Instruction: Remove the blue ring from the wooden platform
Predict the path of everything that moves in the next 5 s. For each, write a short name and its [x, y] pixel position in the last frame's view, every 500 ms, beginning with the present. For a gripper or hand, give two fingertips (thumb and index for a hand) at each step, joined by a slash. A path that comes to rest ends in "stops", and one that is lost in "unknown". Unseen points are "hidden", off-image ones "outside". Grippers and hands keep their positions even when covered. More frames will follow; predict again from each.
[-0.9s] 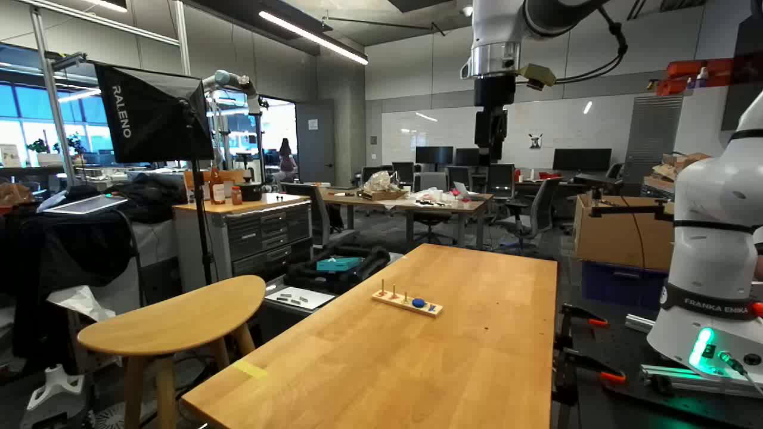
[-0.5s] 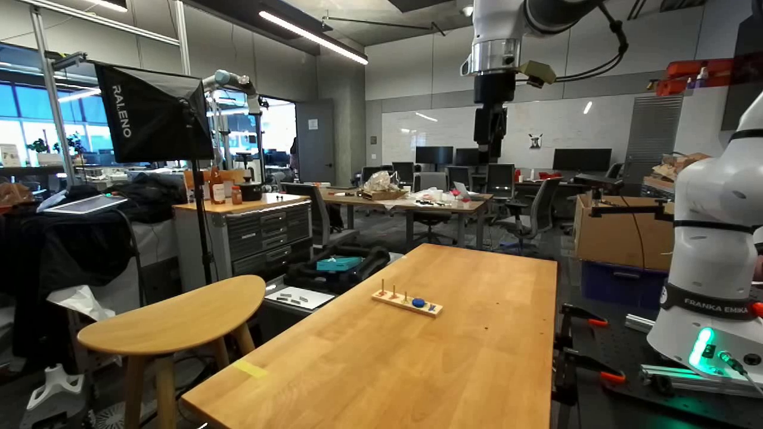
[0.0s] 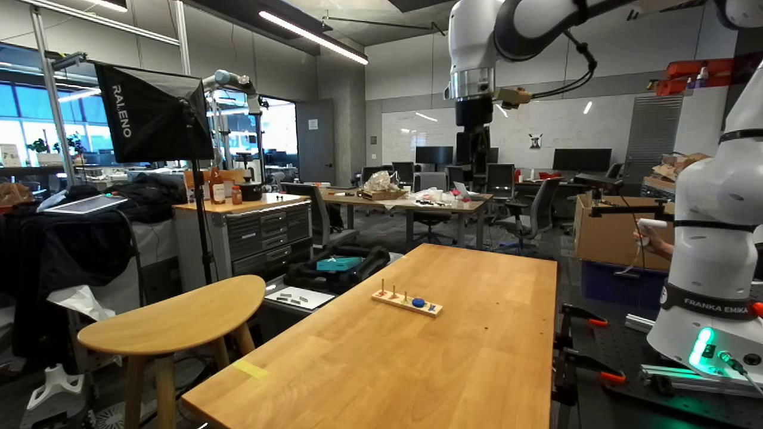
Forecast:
blue ring: [418, 303] [418, 303] [418, 303] [418, 303] [418, 303] [418, 303] [418, 303] [417, 303] [412, 299] [400, 277] [418, 269]
human hand: [646, 229]/[635, 234] [623, 256]/[612, 260] [616, 268]/[605, 273] [611, 280]/[599, 284] [606, 288]/[594, 292] [602, 288]/[590, 291] [602, 285]/[590, 287] [603, 277]/[591, 281] [607, 261]/[595, 265] [619, 270]/[607, 273] [627, 295]/[614, 296]
gripper: [481, 172]/[470, 180] [453, 209]/[438, 219] [439, 249]/[424, 260] [431, 269]/[418, 283] [430, 282]/[417, 296] [429, 292]/[416, 306] [422, 296]/[411, 309] [419, 299]/[413, 306] [417, 297]/[410, 303] [402, 276]/[394, 281] [420, 263]/[413, 268]

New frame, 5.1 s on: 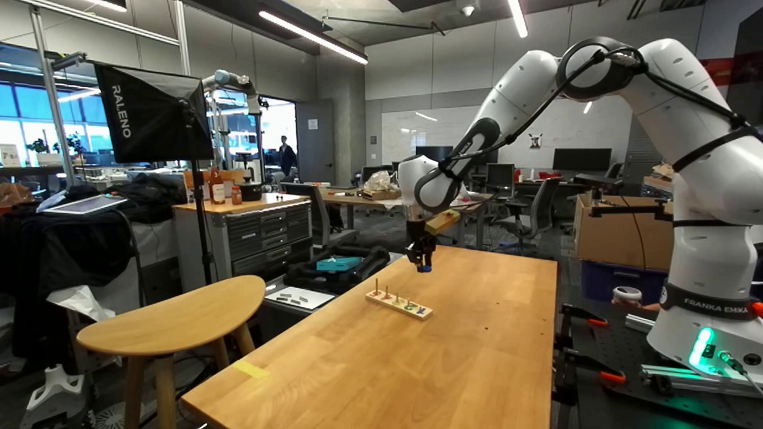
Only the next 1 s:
blue ring: [424, 268] [441, 283] [447, 290]
human hand: [628, 302]/[615, 303] [622, 295]/[608, 297] [638, 248]/[626, 250]
gripper: [428, 265]/[421, 271] [447, 278]/[441, 285] [440, 274]/[427, 288]

